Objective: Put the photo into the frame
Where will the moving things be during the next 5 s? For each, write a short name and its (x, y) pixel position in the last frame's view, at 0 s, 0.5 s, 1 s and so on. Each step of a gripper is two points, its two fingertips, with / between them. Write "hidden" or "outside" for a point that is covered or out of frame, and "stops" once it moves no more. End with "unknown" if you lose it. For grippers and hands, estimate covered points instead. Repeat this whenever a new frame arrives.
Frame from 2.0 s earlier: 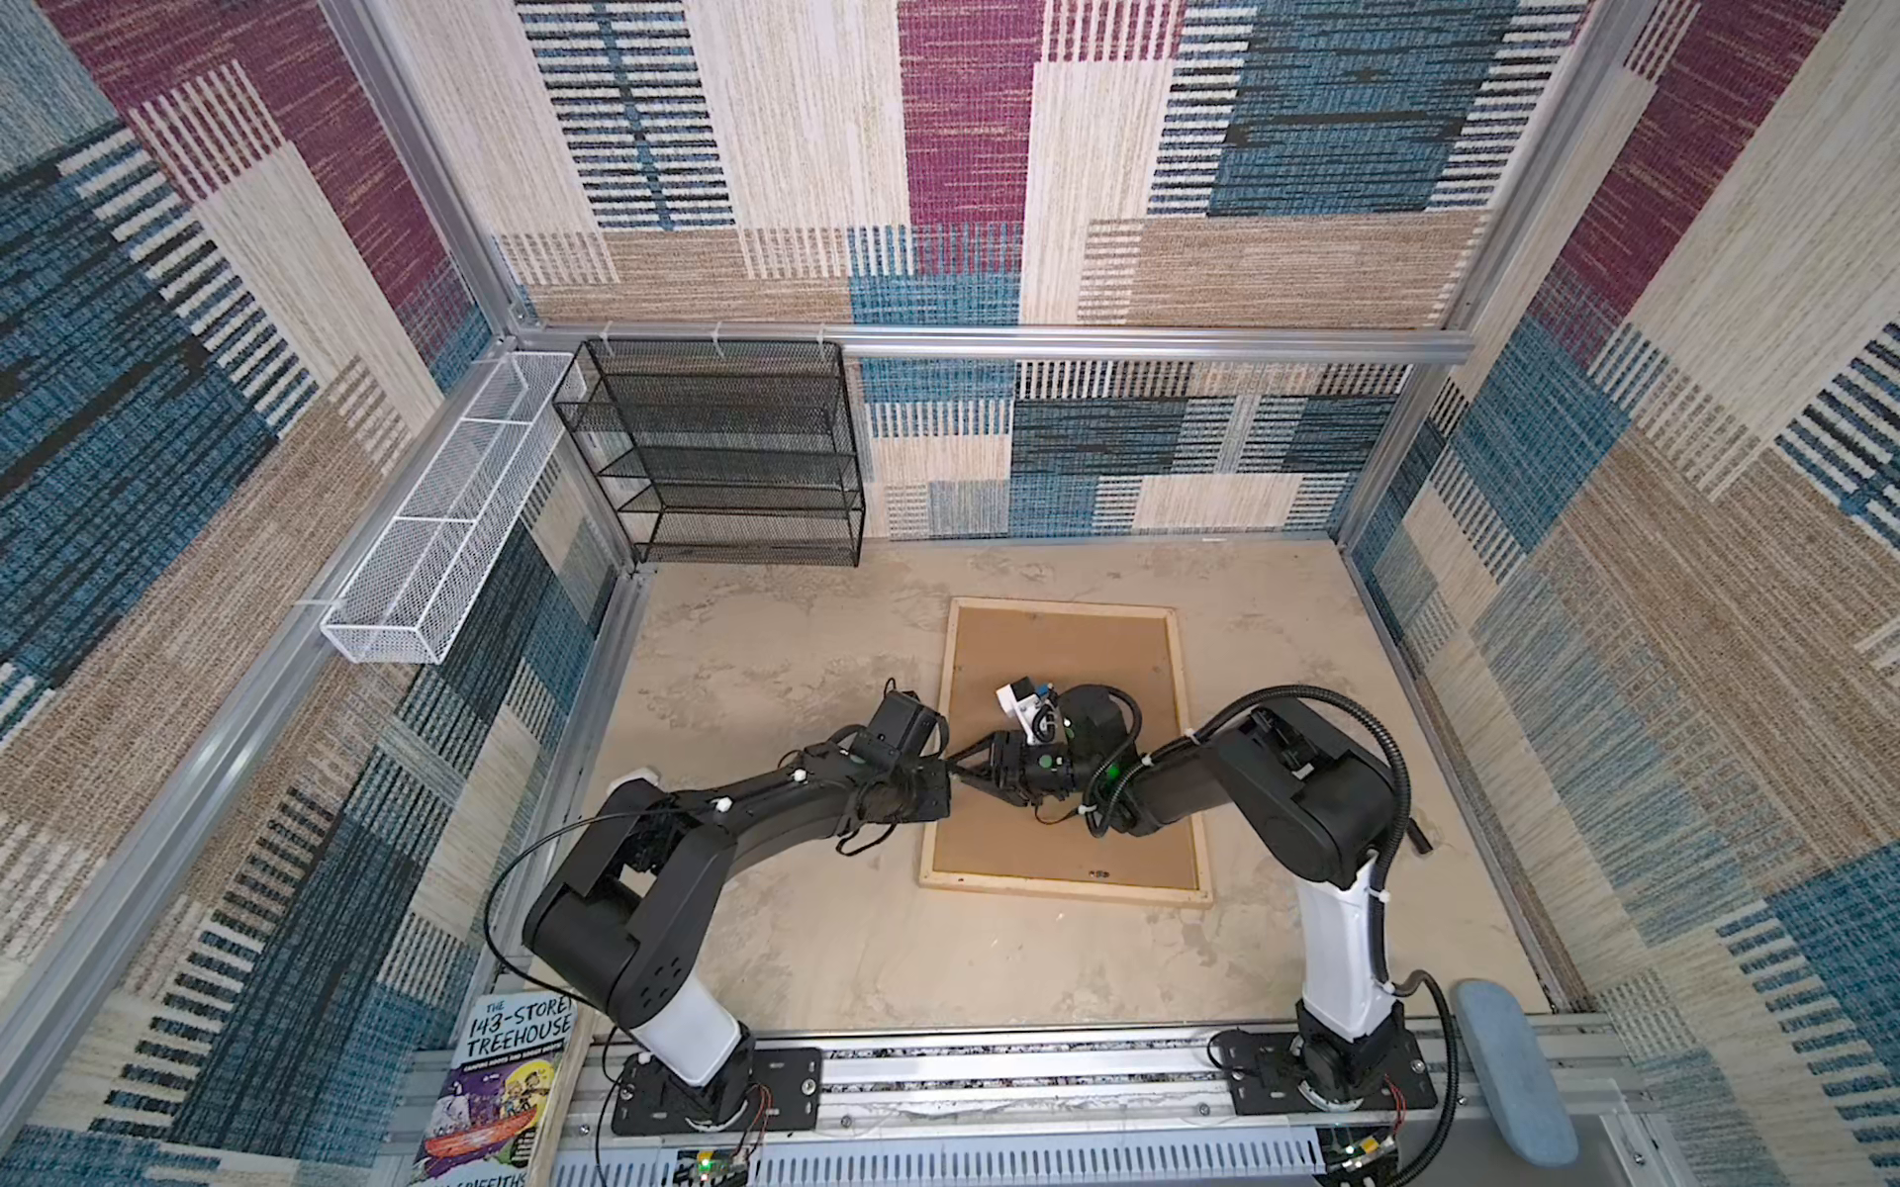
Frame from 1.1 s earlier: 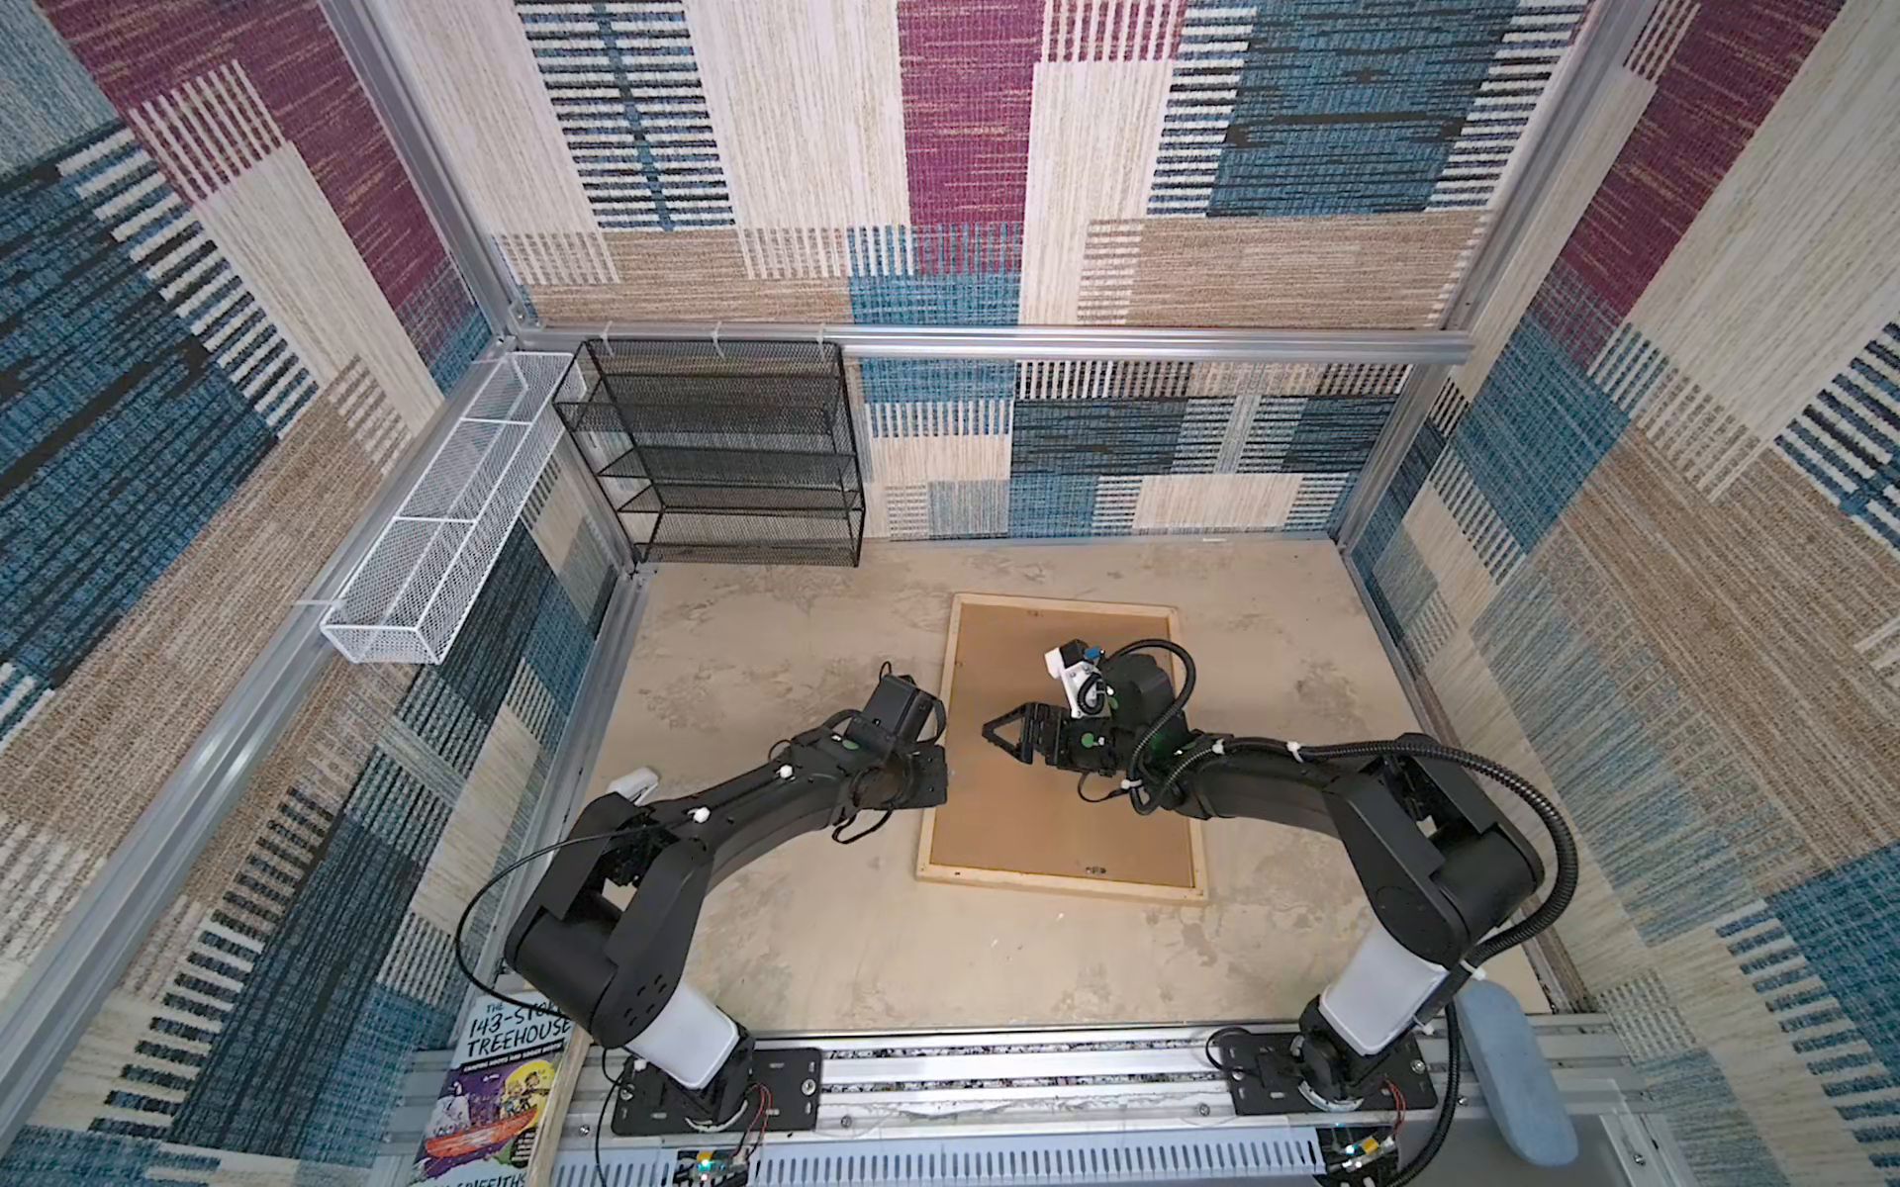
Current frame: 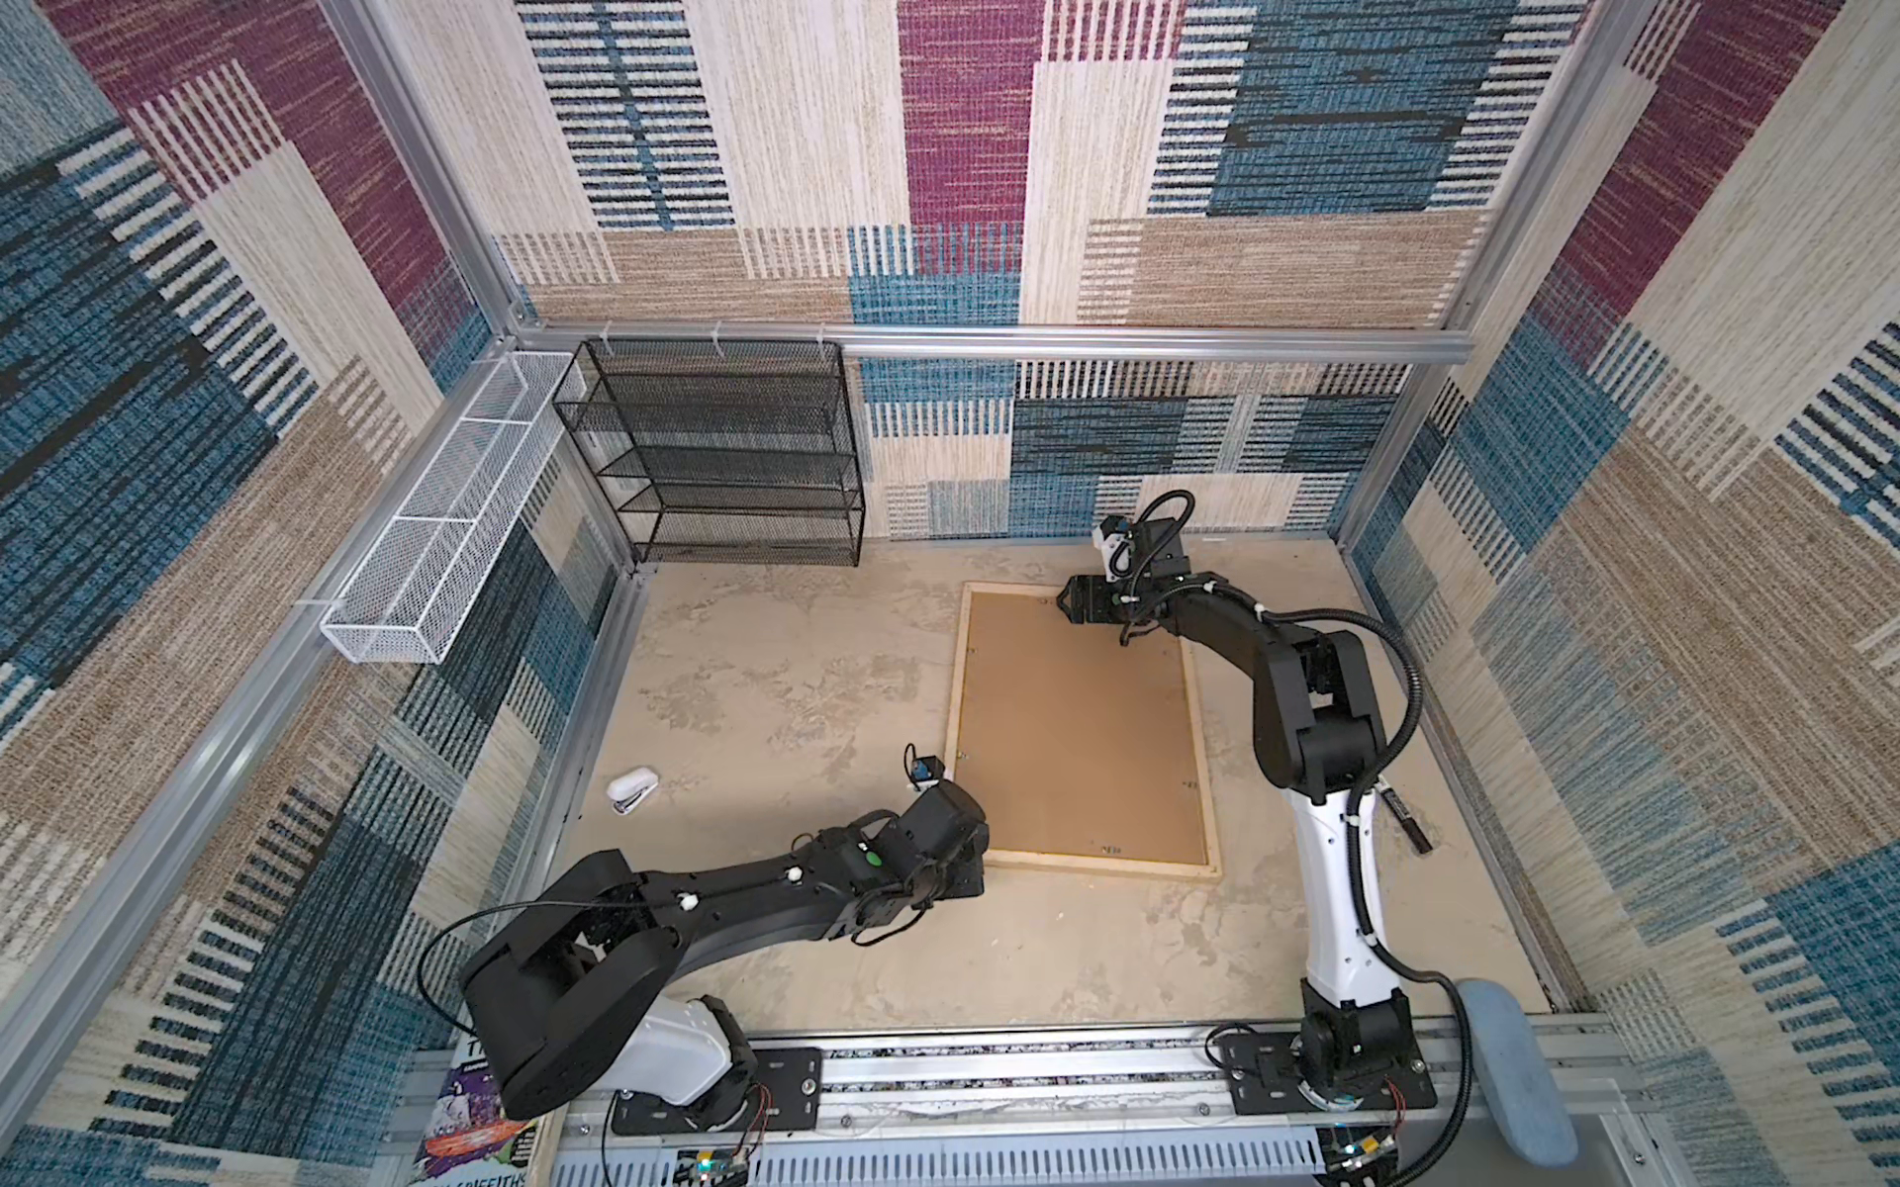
robot's left gripper: (959, 862)/(972, 860) (937, 841)/(957, 839) (924, 809)/(943, 806) (945, 804)/(958, 803) (948, 804)/(957, 803) (953, 803)/(960, 802) (957, 810)/(964, 809) (954, 802)/(970, 801) (973, 862)/(989, 865) (972, 862)/(989, 864) (924, 835)/(940, 835)
robot's right gripper: (1060, 599)/(1103, 599) (1060, 602)/(1097, 601) (1006, 638)/(1018, 636) (983, 659)/(984, 659) (975, 652)/(976, 652) (971, 651)/(972, 651) (971, 648)/(972, 648) (996, 608)/(1030, 608) (1041, 571)/(1094, 569) (1062, 579)/(1113, 575) (1108, 591)/(1155, 588)

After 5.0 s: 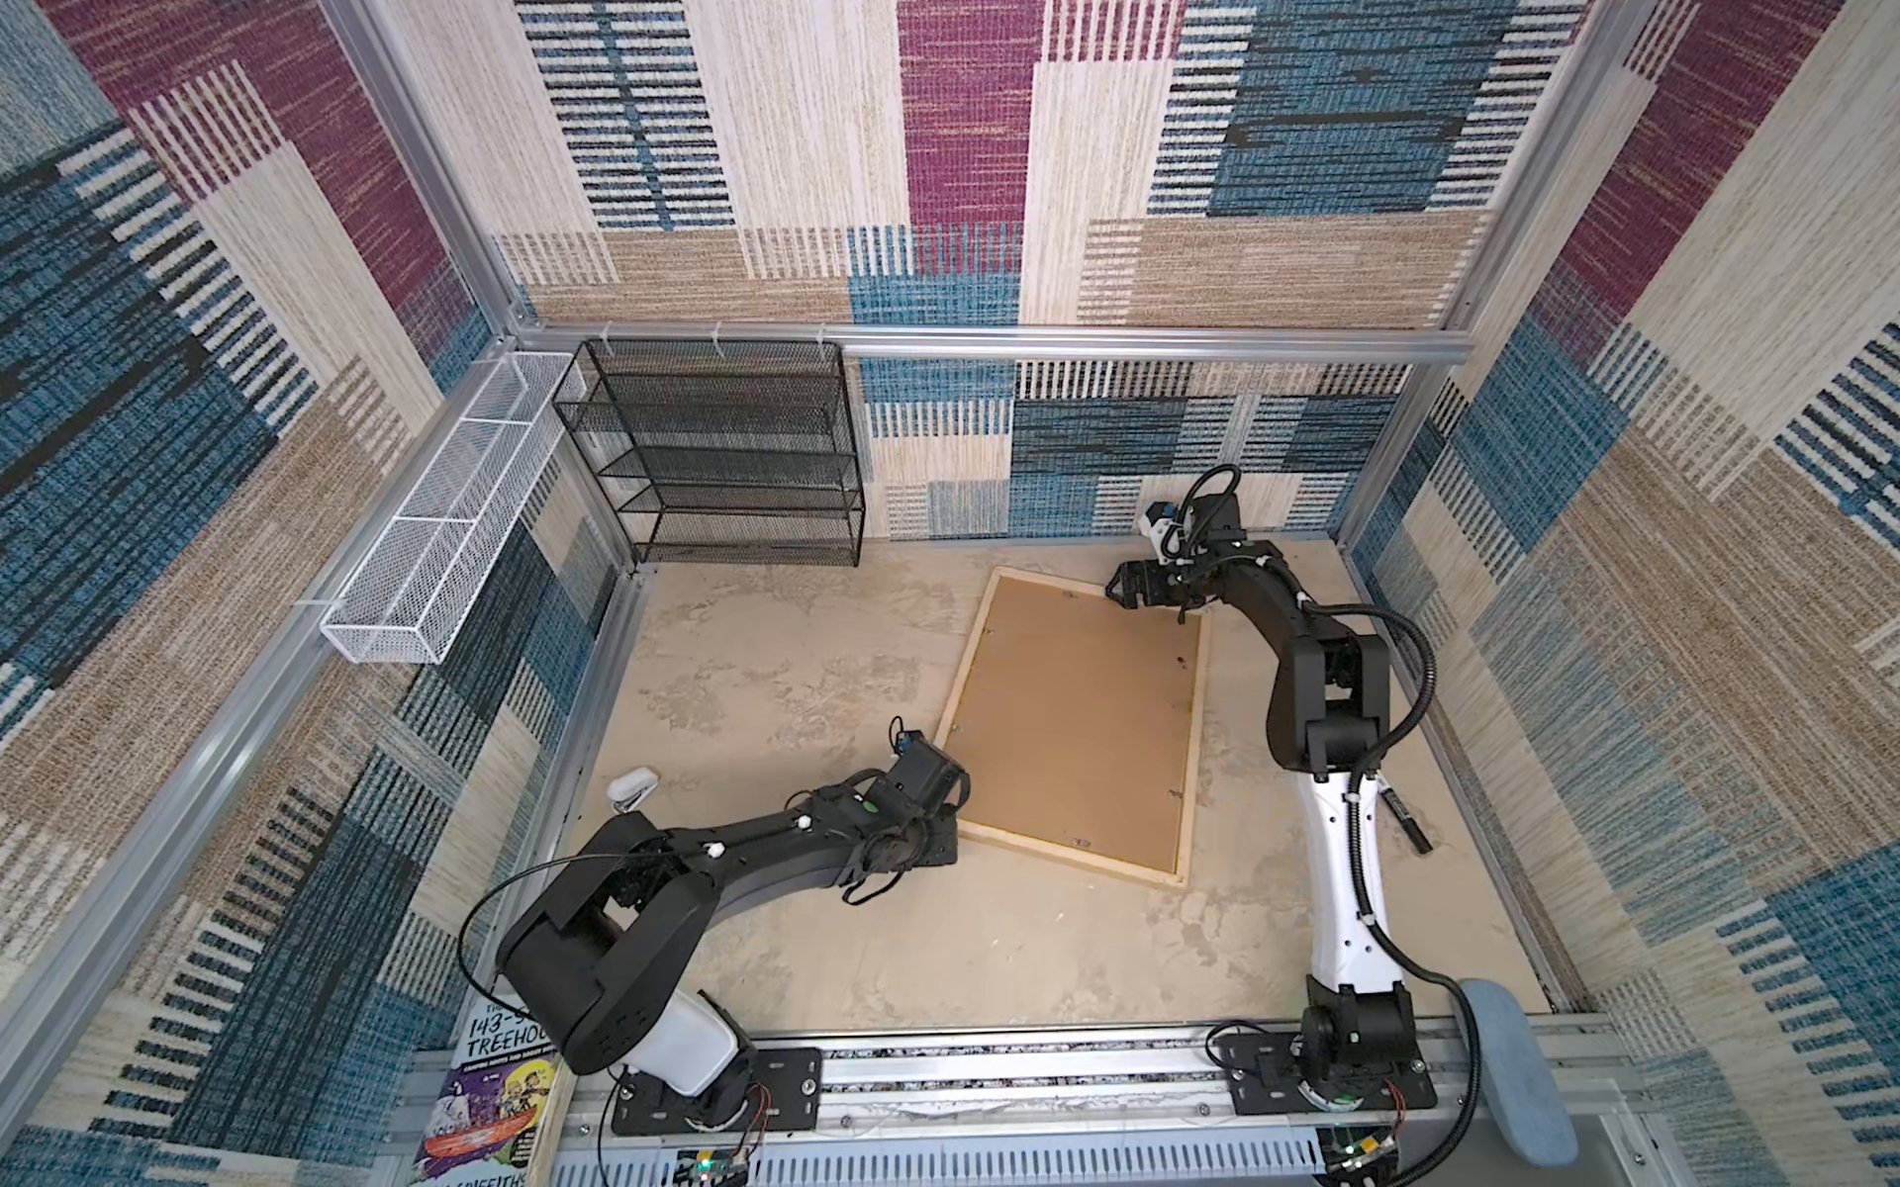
wooden picture frame: (1072, 721) (1060, 715) (1043, 715) (1030, 715) stops
robot's left gripper: (924, 835)/(940, 835) (891, 782)/(907, 781) (889, 735)/(904, 733) (872, 734)/(892, 732) (865, 780)/(879, 777) (870, 785)/(880, 783) (870, 796)/(880, 795) stops
robot's right gripper: (1108, 591)/(1155, 588) (1143, 646)/(1190, 644) (1162, 733)/(1203, 741) (1172, 727)/(1219, 740) (1173, 710)/(1222, 723) (1116, 699)/(1160, 702) (970, 737)/(992, 731) (908, 769)/(919, 764) (900, 773)/(907, 770) (886, 761)/(887, 761) (891, 765)/(892, 764)

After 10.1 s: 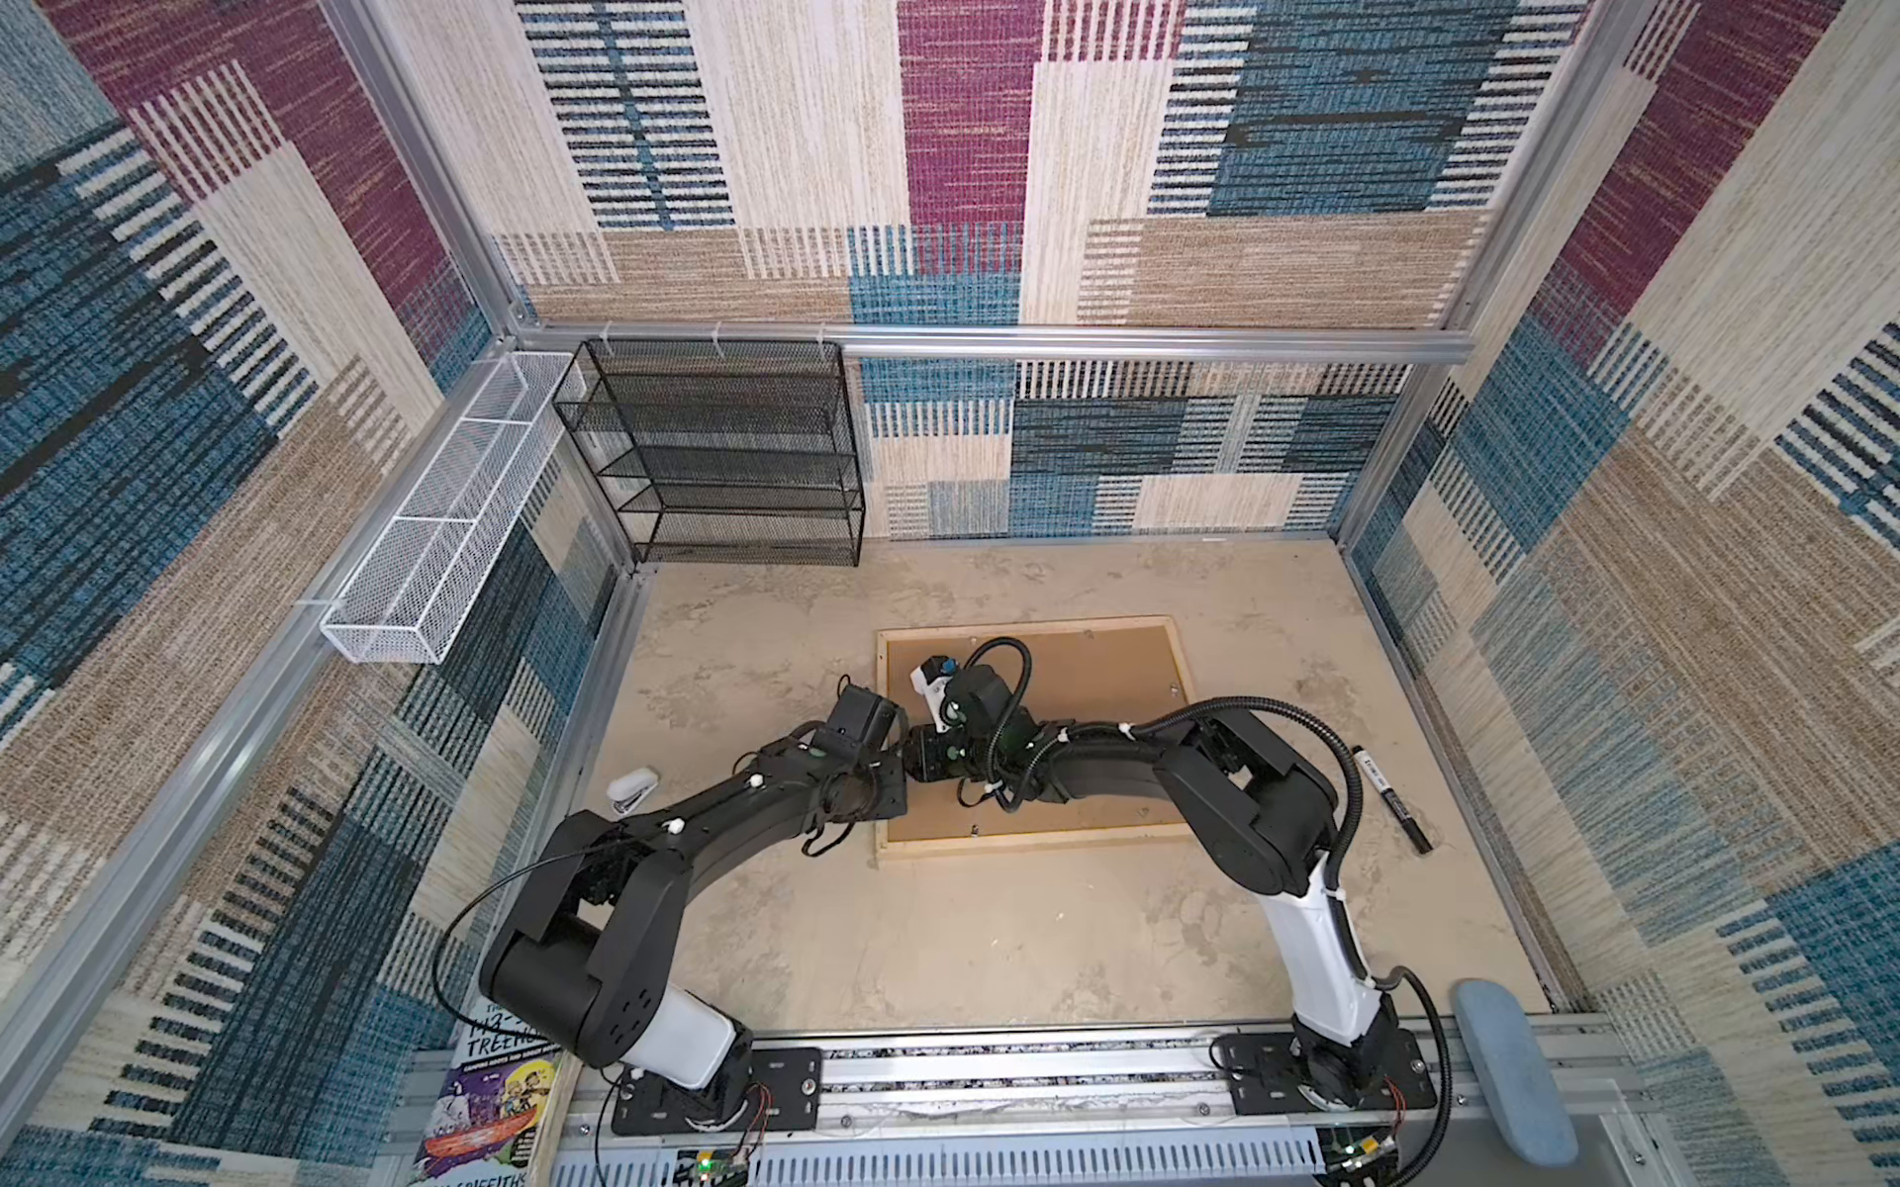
wooden picture frame: (1039, 733) (1042, 733) (1042, 733) (1055, 704) stops
robot's left gripper: (876, 795)/(893, 794) (872, 803)/(889, 801) (877, 809)/(887, 808) (878, 744)/(888, 743) (886, 739)/(895, 739) (893, 757)/(902, 756) (894, 758)/(895, 758) (893, 760)/(904, 758) (896, 751)/(904, 749) stops
robot's right gripper: (892, 751)/(906, 750) (899, 738)/(939, 734) (921, 734)/(965, 730) (970, 707)/(1015, 704) (945, 701)/(954, 698) (912, 717)/(927, 710) stops

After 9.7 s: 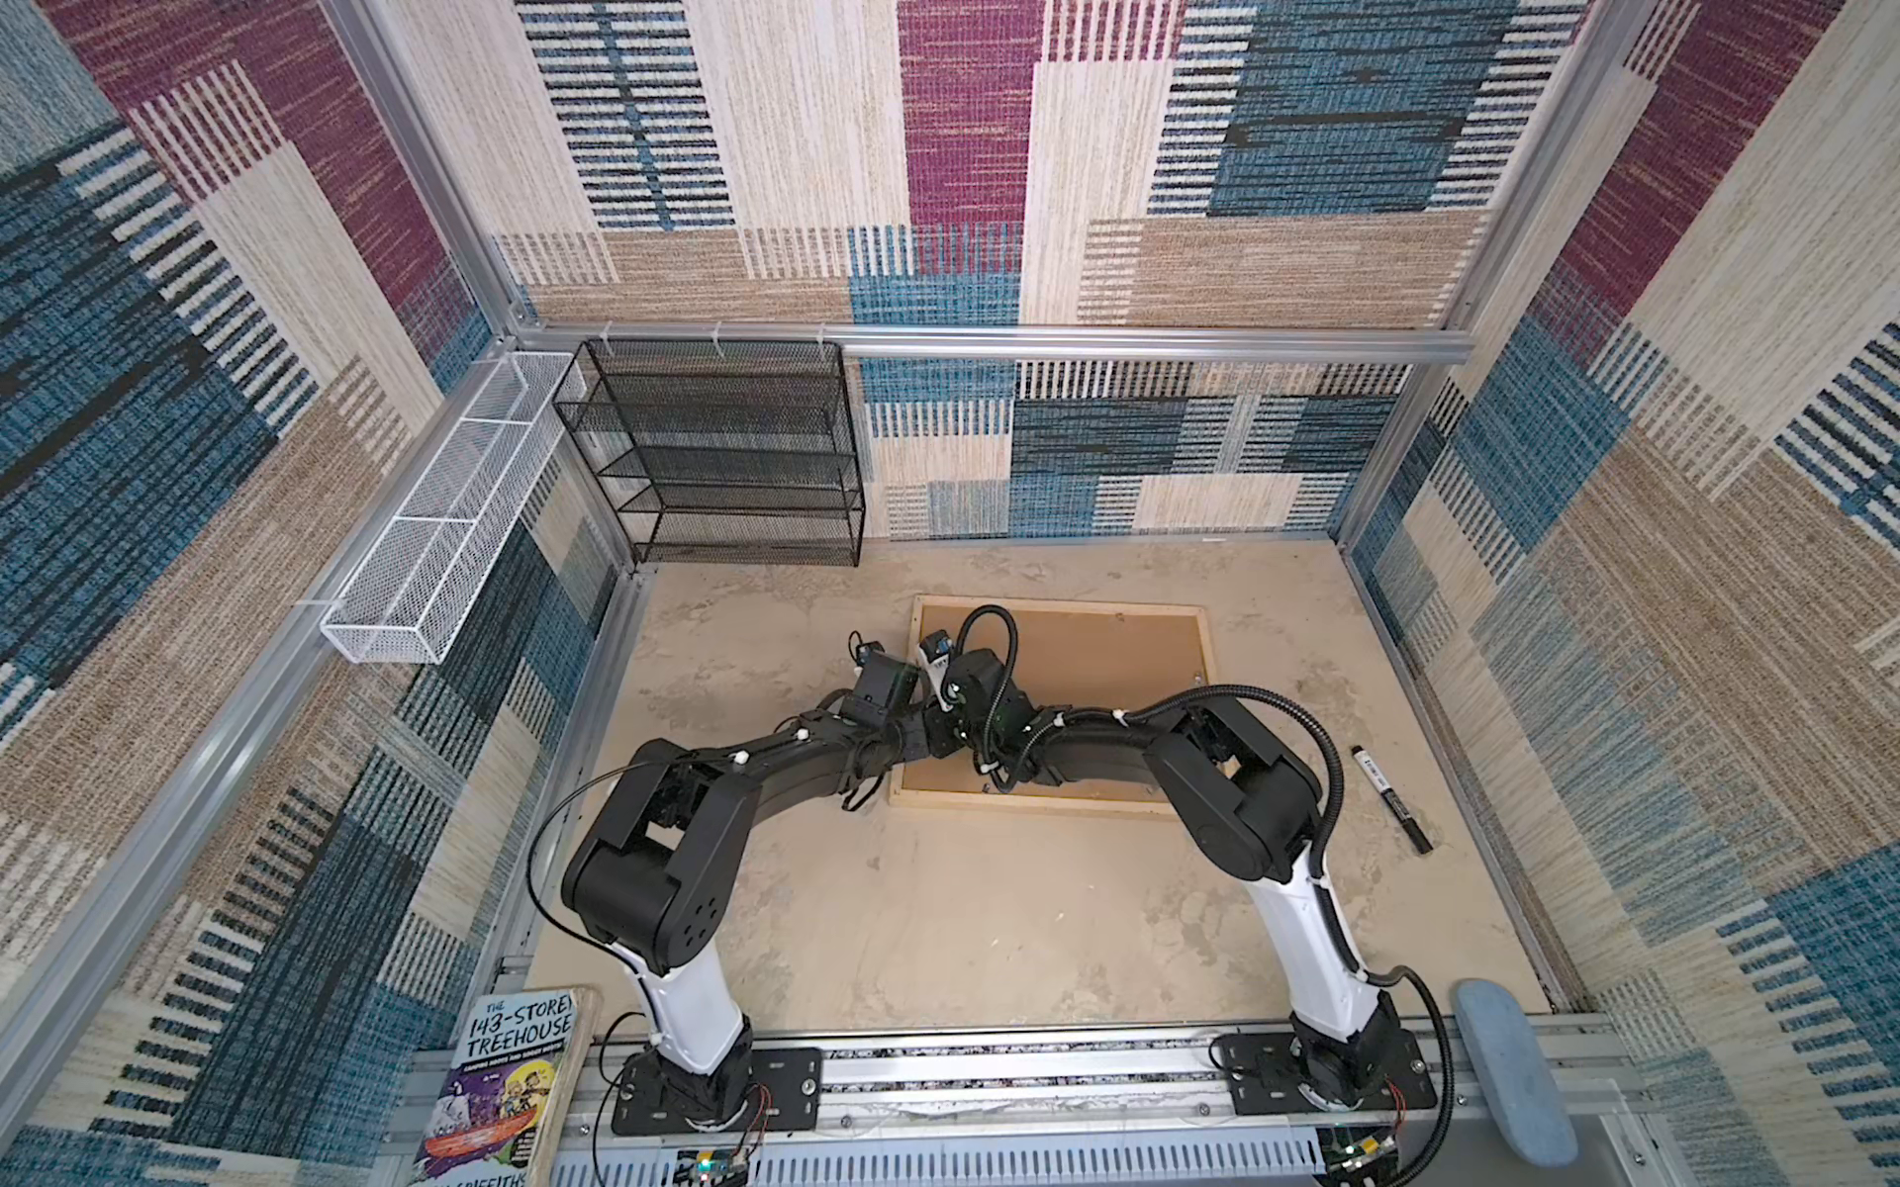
wooden picture frame: (1057, 703) (1057, 703) (1057, 703) (1057, 703) (1057, 703) (1057, 703) (1064, 702) (1076, 701) (1088, 701) (1097, 703) (1104, 703)
robot's left gripper: (900, 742)/(911, 740) (899, 747)/(910, 745) (898, 746)/(911, 744) (898, 754)/(910, 752) (898, 754)/(910, 752) (900, 753)/(911, 751) (900, 753)/(912, 751) (903, 756)/(914, 754) (930, 747)/(944, 745) (914, 762)/(936, 760) (939, 843)/(957, 842)
robot's right gripper: (922, 721)/(938, 713) (920, 726)/(936, 716) (919, 727)/(937, 717) (921, 728)/(937, 717) (922, 726)/(936, 718) (921, 726)/(935, 719) (917, 721)/(930, 716) (917, 718)/(940, 709) (1010, 693)/(1063, 681) (1048, 624)/(1105, 610) (1060, 613)/(1109, 594)

